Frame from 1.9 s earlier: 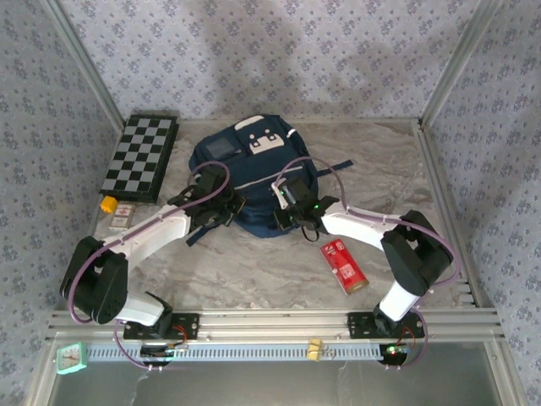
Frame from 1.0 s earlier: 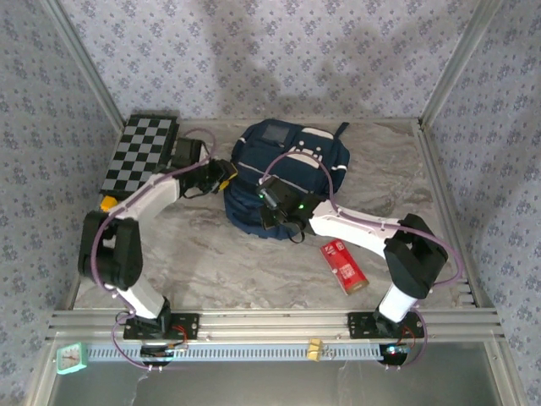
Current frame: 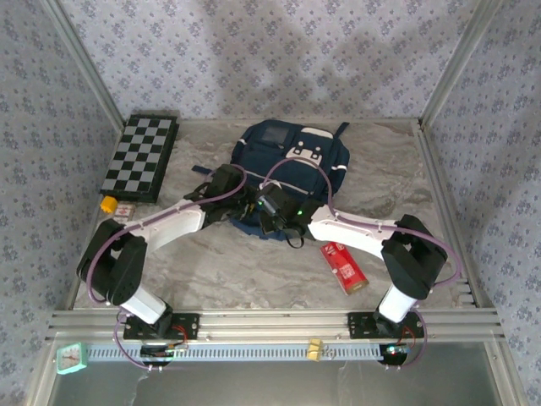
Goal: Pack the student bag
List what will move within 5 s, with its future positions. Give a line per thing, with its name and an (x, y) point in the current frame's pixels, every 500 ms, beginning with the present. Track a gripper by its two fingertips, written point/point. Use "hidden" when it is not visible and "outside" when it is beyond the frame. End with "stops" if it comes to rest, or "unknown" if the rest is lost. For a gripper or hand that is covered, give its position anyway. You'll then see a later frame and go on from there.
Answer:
navy blue backpack: (286, 178) (283, 179) (276, 180) (274, 180) (273, 180) (271, 179) (267, 177) (259, 177) (257, 178) (262, 177) (267, 173)
left gripper: (255, 204)/(253, 209) (249, 193)/(249, 197) (235, 187)/(236, 191) (231, 185)/(232, 189) (230, 183)/(230, 187) (228, 181)/(229, 185) (223, 178)/(225, 182) (215, 177)/(217, 181) (217, 178)/(218, 182) (236, 182)/(235, 186) (251, 175)/(250, 180)
right gripper: (262, 229)/(266, 233) (267, 231)/(271, 234) (288, 220)/(292, 223) (298, 209)/(302, 212) (301, 204)/(304, 208) (303, 199)/(306, 202) (305, 193)/(308, 197) (299, 182)/(303, 189) (282, 172)/(290, 183) (269, 176)/(287, 185) (282, 174)/(294, 182)

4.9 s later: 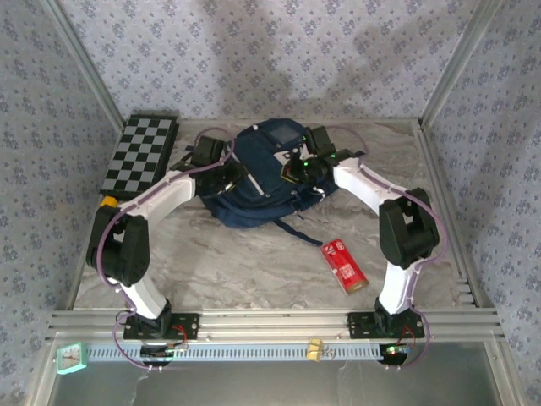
navy blue backpack: (265, 173) (275, 173) (275, 172) (274, 172) (273, 172) (273, 172) (272, 172) (276, 172) (270, 173) (264, 174) (264, 175)
left gripper: (246, 173)/(244, 178) (271, 180)/(270, 188) (274, 189)/(273, 194) (272, 189)/(270, 194) (271, 189)/(269, 194) (270, 190)/(269, 194) (270, 191)/(268, 195) (260, 191)/(258, 195) (275, 194)/(273, 198) (289, 197)/(287, 201) (288, 198)/(286, 203)
right gripper: (282, 174)/(294, 182) (282, 171)/(292, 180) (281, 170)/(290, 179) (281, 169)/(291, 179) (281, 171)/(290, 179) (281, 172)/(289, 180) (281, 173)/(288, 180) (281, 170)/(290, 178) (290, 157)/(298, 165) (295, 159)/(301, 166) (292, 175)/(299, 181)

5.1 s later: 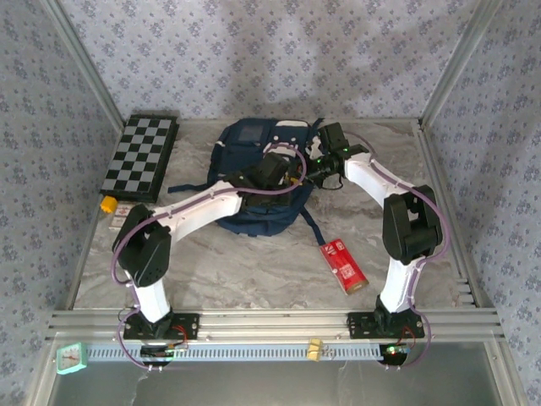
navy blue backpack: (264, 175) (276, 180) (276, 181) (274, 182) (276, 178) (274, 173) stops
red flat box: (344, 266) (344, 266) (344, 266) (344, 266) (344, 266) (344, 266) (344, 266) (344, 266) (342, 265) (335, 260) (334, 259)
left gripper: (287, 199)/(286, 203) (249, 208)/(248, 212) (253, 210)/(251, 214) (255, 211)/(253, 215) (250, 204)/(248, 208) (243, 198)/(241, 202) (254, 205)/(253, 215) (276, 222)/(277, 236) (287, 229)/(286, 241) (296, 232)/(297, 243) (315, 235)/(316, 245)
right gripper: (292, 178)/(298, 184) (309, 172)/(320, 178) (298, 178)/(315, 195) (300, 186)/(308, 196) (311, 172)/(316, 179) (312, 165)/(316, 171) (325, 177)/(346, 189) (336, 231)/(362, 241) (336, 257)/(365, 272) (325, 257)/(350, 274) (334, 255)/(355, 272)

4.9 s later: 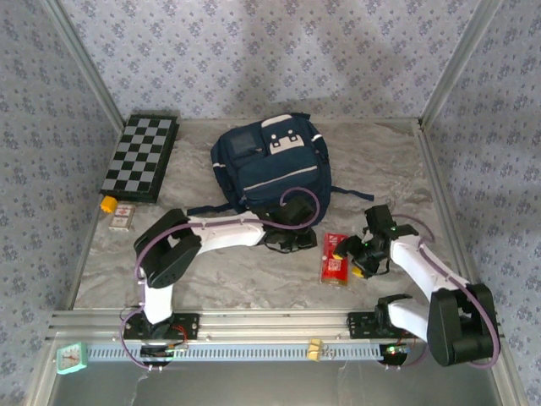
red flat box: (335, 260) (332, 258) (329, 256) (329, 252) (338, 228) (339, 215) (339, 210) (340, 209) (330, 196) (318, 171) (306, 173)
left gripper: (314, 234)/(315, 244) (317, 236)/(317, 246) (320, 237)/(320, 248) (320, 237)/(320, 248) (308, 217)/(305, 231) (287, 206)/(279, 220) (279, 206)/(267, 220) (270, 191)/(265, 197) (277, 188)/(272, 195) (292, 182)/(287, 189) (287, 181)/(282, 188)
right gripper: (336, 255)/(356, 272) (329, 254)/(350, 270) (322, 252)/(343, 267) (327, 255)/(336, 262) (337, 234)/(343, 240) (338, 221)/(344, 227) (337, 216)/(343, 222) (337, 215)/(343, 221) (330, 201)/(336, 207) (315, 176)/(320, 183) (318, 169)/(325, 178)

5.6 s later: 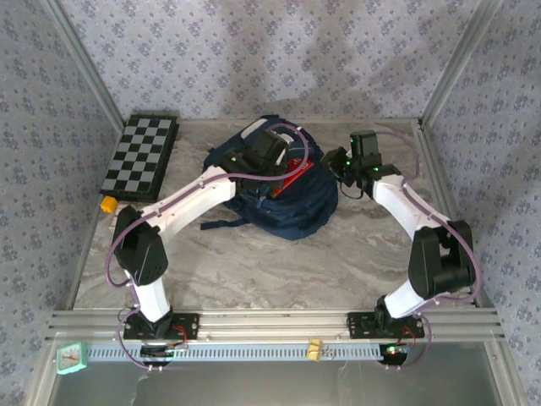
left gripper: (281, 179)/(276, 186) (294, 173)/(287, 190) (240, 169)/(242, 186) (250, 178)/(235, 200) (259, 185)/(249, 200) (263, 186)/(255, 198) (266, 187)/(262, 196) (267, 187)/(264, 195) (269, 188)/(265, 195) (266, 188)/(263, 194) (264, 188)/(261, 194)
right gripper: (322, 161)/(330, 172) (325, 164)/(341, 180) (301, 197)/(321, 207) (292, 206)/(312, 214) (292, 206)/(312, 214) (285, 210)/(304, 218) (277, 214)/(296, 222) (271, 212)/(290, 221) (281, 216)/(299, 222) (276, 220)/(292, 225) (272, 218)/(286, 223)

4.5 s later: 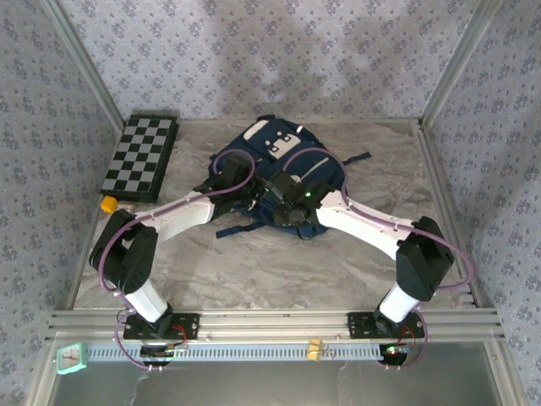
navy blue backpack: (280, 175) (279, 175) (278, 175) (278, 176) (277, 176) (277, 177) (282, 179) (289, 183) (292, 184) (289, 184) (281, 183)
left gripper: (266, 188)/(263, 194) (264, 188)/(261, 194) (263, 187)/(261, 193) (266, 184)/(264, 189) (264, 183)/(263, 188) (262, 181)/(261, 186) (260, 182)/(256, 192) (258, 184)/(250, 199) (258, 187)/(251, 199) (248, 185)/(247, 190) (235, 175)/(236, 179)
right gripper: (276, 220)/(292, 225) (272, 218)/(286, 223) (271, 220)/(279, 223) (285, 218)/(291, 221) (291, 218)/(297, 221) (294, 219)/(299, 221) (285, 220)/(290, 222) (273, 220)/(277, 223) (268, 221)/(272, 224) (280, 221)/(285, 223) (302, 219)/(306, 222)

